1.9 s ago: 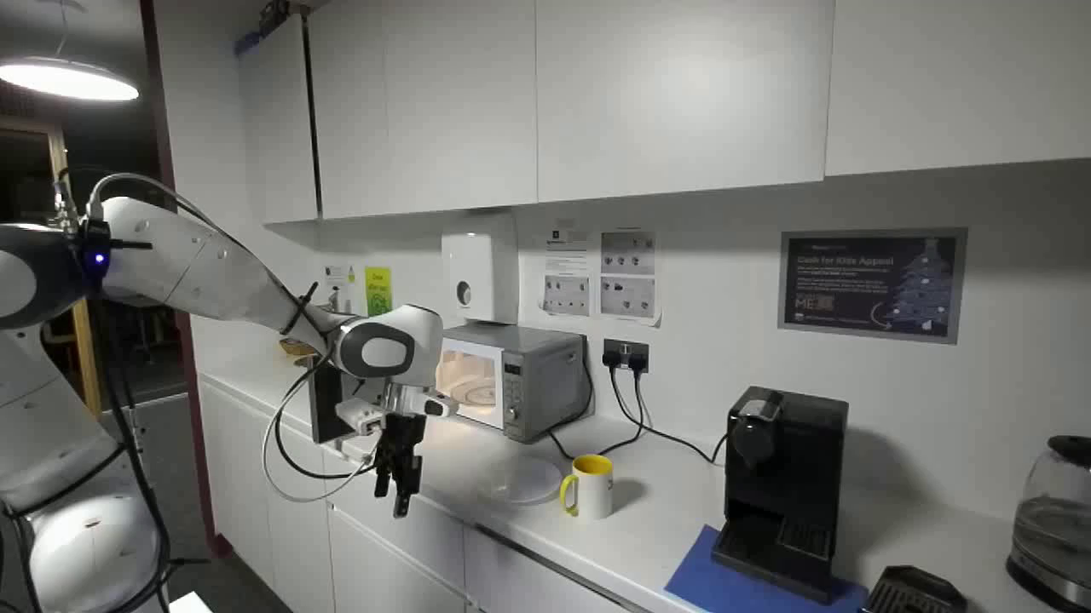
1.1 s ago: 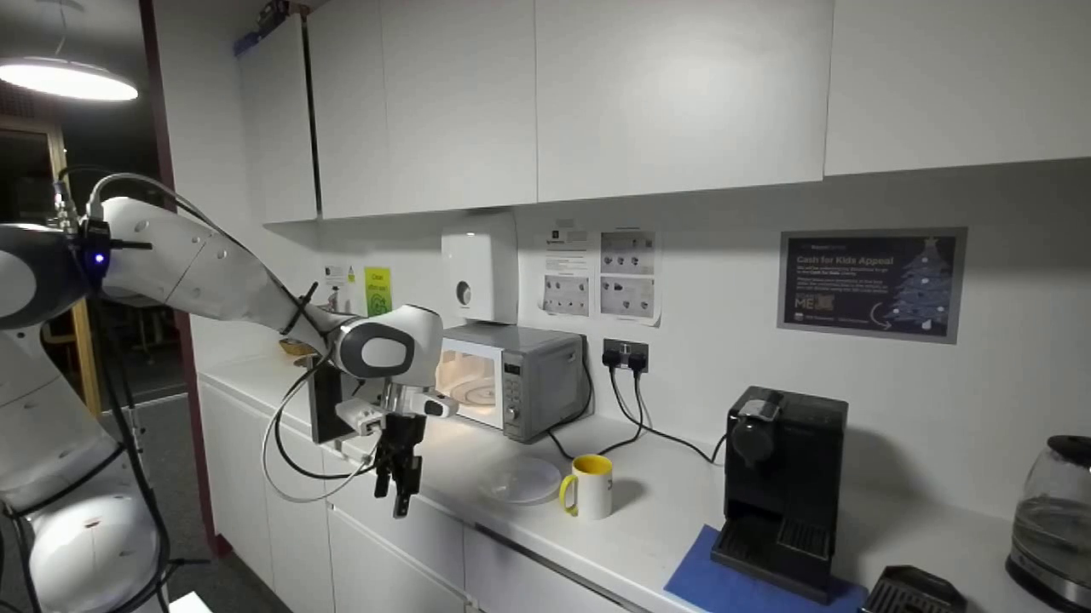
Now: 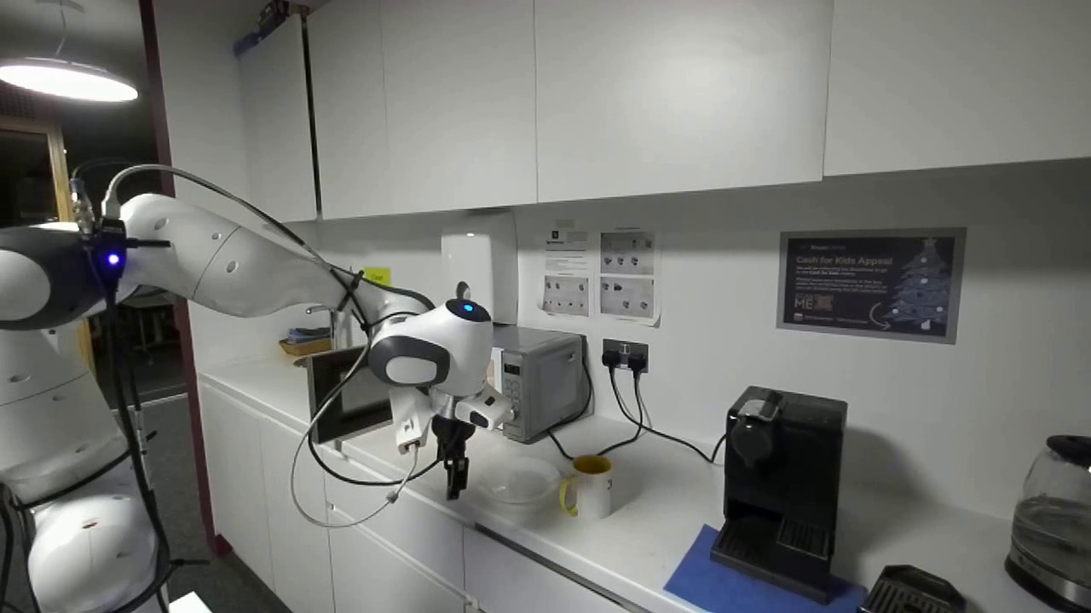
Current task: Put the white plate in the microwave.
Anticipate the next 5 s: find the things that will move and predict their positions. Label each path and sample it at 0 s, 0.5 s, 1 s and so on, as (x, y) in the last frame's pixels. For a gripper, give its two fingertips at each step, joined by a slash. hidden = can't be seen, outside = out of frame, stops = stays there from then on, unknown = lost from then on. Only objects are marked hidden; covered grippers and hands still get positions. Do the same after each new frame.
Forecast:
gripper: (452, 499)/(443, 463) (487, 496)/(472, 462) (493, 501)/(475, 469) (512, 499)/(497, 466) (523, 512)/(512, 474) (526, 509)/(515, 469) (525, 513)/(514, 473) (524, 523)/(515, 481) (534, 525)/(524, 482) (534, 515)/(524, 474) (532, 515)/(522, 473)

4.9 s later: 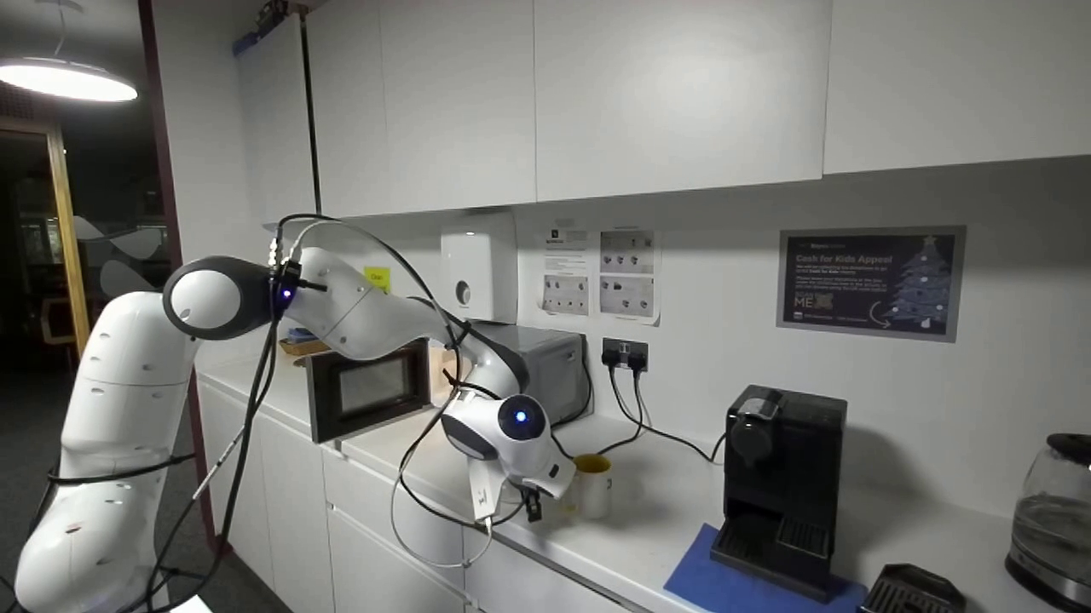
white plate: (520, 480) (520, 480) (520, 480) (519, 479) (519, 478) (519, 475) (520, 468) (508, 457) (486, 441) (469, 427) (464, 416)
gripper: (532, 514)/(522, 473) (536, 514)/(525, 473) (539, 509)/(529, 469) (539, 504)/(527, 464) (533, 498)/(527, 476) (529, 489)/(528, 487) (529, 480)/(529, 479) (521, 470)/(520, 468) (498, 450)/(497, 448) (474, 437)/(474, 436) (473, 425)/(472, 423)

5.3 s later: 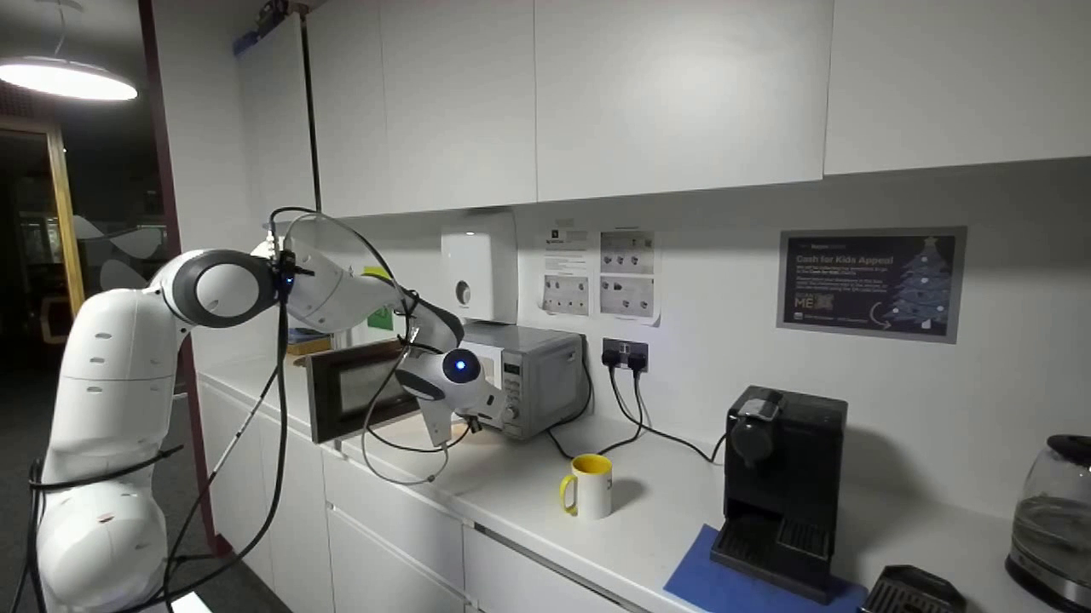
white plate: (464, 412) (465, 408) (467, 406) (469, 404) (471, 400) (471, 399) (471, 396) (472, 393) stops

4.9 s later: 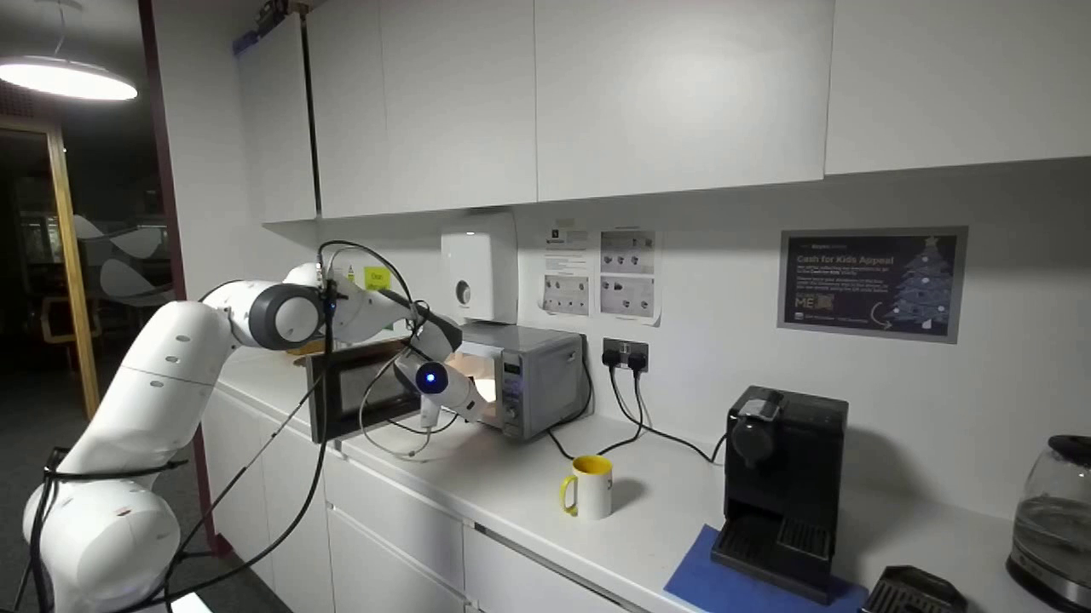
gripper: (479, 407)/(479, 405) (480, 403)/(480, 402) (476, 402)/(476, 401) (479, 399)/(479, 398) (480, 401)/(480, 399) (482, 401)/(482, 400) (484, 402)/(484, 400) (485, 402)/(485, 401) (485, 403)/(484, 391) (479, 402)/(477, 376) (474, 402)/(470, 375)

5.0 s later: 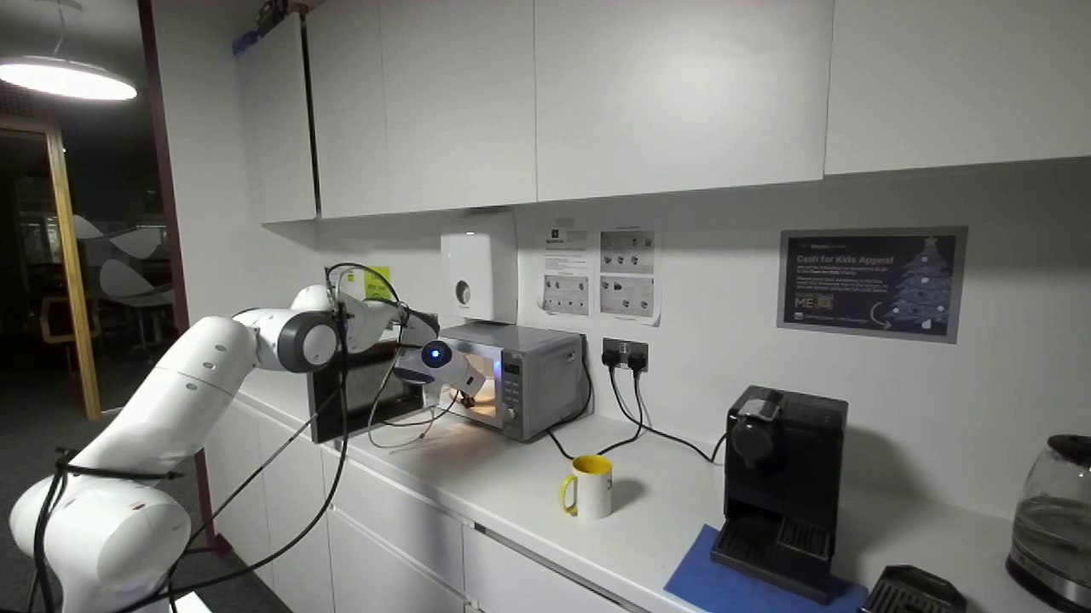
gripper: (474, 402)/(470, 375) (470, 410)/(465, 383) (469, 415)/(464, 389) (466, 419)/(458, 394) (466, 422)/(455, 399) (467, 419)/(452, 400) (471, 417)/(453, 401) (470, 411)/(451, 398) (466, 407)/(447, 395) (458, 394)/(441, 382) (441, 387)/(426, 374)

